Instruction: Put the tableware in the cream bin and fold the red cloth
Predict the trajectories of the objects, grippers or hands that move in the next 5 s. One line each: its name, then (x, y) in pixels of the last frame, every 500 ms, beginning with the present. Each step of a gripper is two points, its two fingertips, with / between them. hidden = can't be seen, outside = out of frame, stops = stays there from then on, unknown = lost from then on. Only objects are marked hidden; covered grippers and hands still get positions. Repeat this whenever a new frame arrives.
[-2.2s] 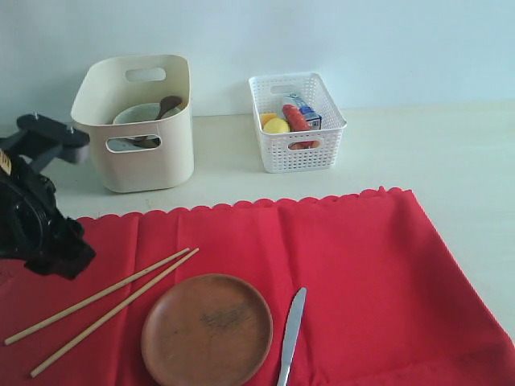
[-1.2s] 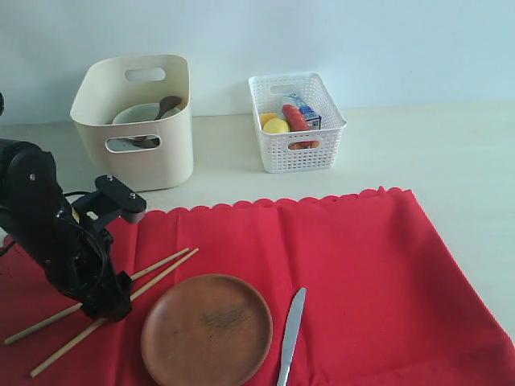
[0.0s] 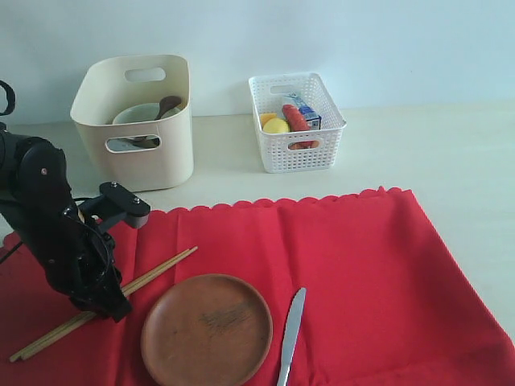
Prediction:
wooden chopstick: (99, 305) (100, 305) (100, 305) (100, 305) (103, 227) (107, 149) (97, 48) (129, 39) (143, 78) (150, 95) (154, 94)
wooden chopstick: (109, 303) (109, 305) (109, 305) (109, 305) (110, 227) (111, 149) (101, 48) (132, 38) (147, 79) (154, 96) (156, 95)
robot's left gripper: (102, 302)/(115, 316) (109, 305)/(109, 305) (102, 300)/(115, 313) (107, 307)/(115, 315) (107, 292)/(115, 300) (104, 177)/(115, 185) (83, 15)/(96, 20) (137, 46)/(147, 49) (137, 84)/(147, 86) (110, 59)/(149, 66) (89, 72)/(132, 80)

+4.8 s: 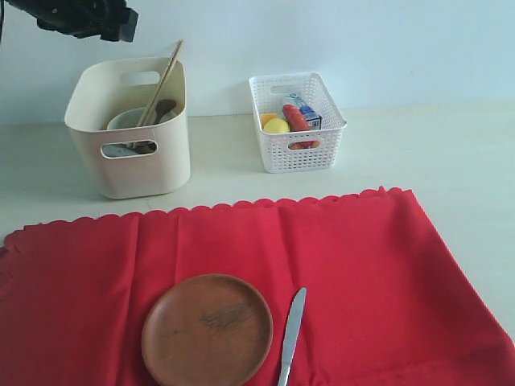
wooden chopstick: (154, 94) (154, 94) (154, 94) (154, 94) (154, 94) (154, 94) (154, 94) (154, 94) (151, 94) (138, 93) (134, 93)
wooden chopstick: (156, 95) (156, 95) (156, 95) (156, 95) (156, 95) (156, 95) (156, 95) (156, 95) (154, 94) (142, 93) (137, 95)
brown round plate: (207, 331) (207, 331) (210, 332) (225, 337) (230, 306) (198, 195) (124, 46) (127, 63) (133, 103) (133, 129) hidden
robot's left gripper: (90, 31)/(133, 39) (120, 196)/(159, 204) (148, 321)/(189, 322) (172, 333)/(181, 333) (177, 285)/(184, 285) (141, 190)/(148, 188) (54, 20)/(61, 17) (85, 58)/(91, 55) (93, 96)/(99, 94) (63, 39)/(100, 28) (154, 139)/(197, 151)

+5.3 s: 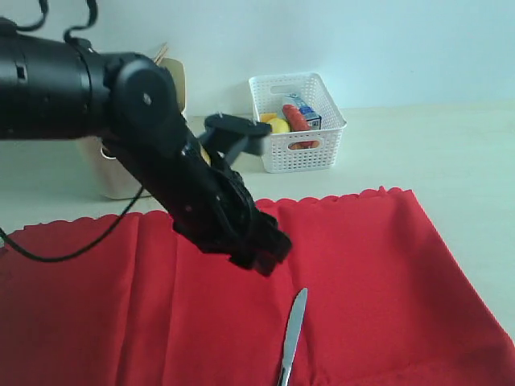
silver table knife: (291, 347) hidden hidden (299, 359) (297, 357) (299, 338) (292, 348) (294, 359) (293, 357) (292, 355) (288, 352)
robot's left gripper: (227, 244)/(269, 265) (261, 349)/(308, 380) (267, 367)/outside (273, 381)/outside outside (284, 362)/(294, 372) (272, 360)/(281, 371) (265, 379)/outside (276, 380)/outside (276, 375)/(278, 378) (266, 371)/outside

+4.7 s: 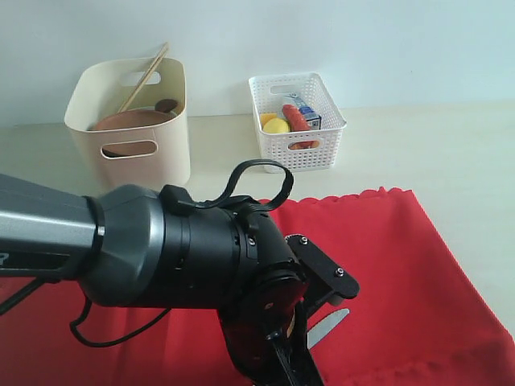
silver table knife: (292, 355) (285, 349) (285, 331) (239, 229) (166, 106) (139, 78) (124, 69) (152, 120) (157, 122) stops
robot's left gripper: (270, 370)/outside (262, 367)/(278, 384) (269, 369)/(277, 378) (256, 240)/(265, 249) (124, 58)/(135, 62) (83, 9)/(92, 10) (122, 79)/(129, 80) (120, 91)/(151, 96) (77, 47)/(120, 55) (39, 70)/(87, 75) outside/(24, 178)

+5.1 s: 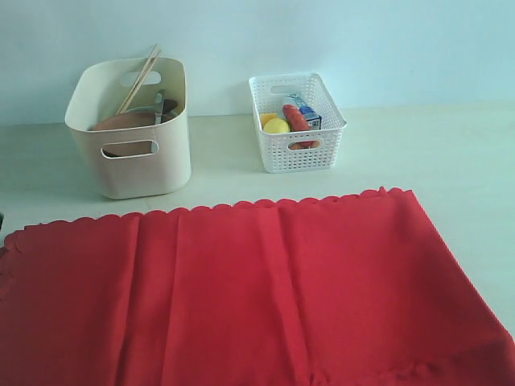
red scalloped cloth: (248, 298) (248, 298) (248, 298) (248, 298) (248, 298) (248, 298) (246, 298) (242, 298) (239, 297) (238, 293) (249, 287)
robot's left gripper: outside/(5, 216) outside outside outside/(0, 325) outside outside outside outside outside (16, 287)/(18, 286) (121, 181)/(123, 180)

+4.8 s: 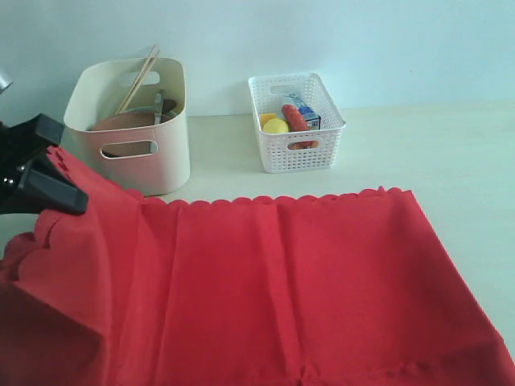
red scalloped cloth: (240, 289) (275, 282) (330, 276) (364, 277) (372, 284) (381, 291) stops
robot's left gripper: (83, 212)/(85, 211) (189, 148)/(190, 147) (349, 171)/(352, 170) (455, 215)/(458, 214) (479, 273)/(489, 272) (464, 250)/outside (341, 180)/(412, 207) (203, 107)/(275, 144) outside/(68, 157) outside outside
robot's right gripper: outside outside outside outside outside outside outside outside outside outside (504, 260)/outside

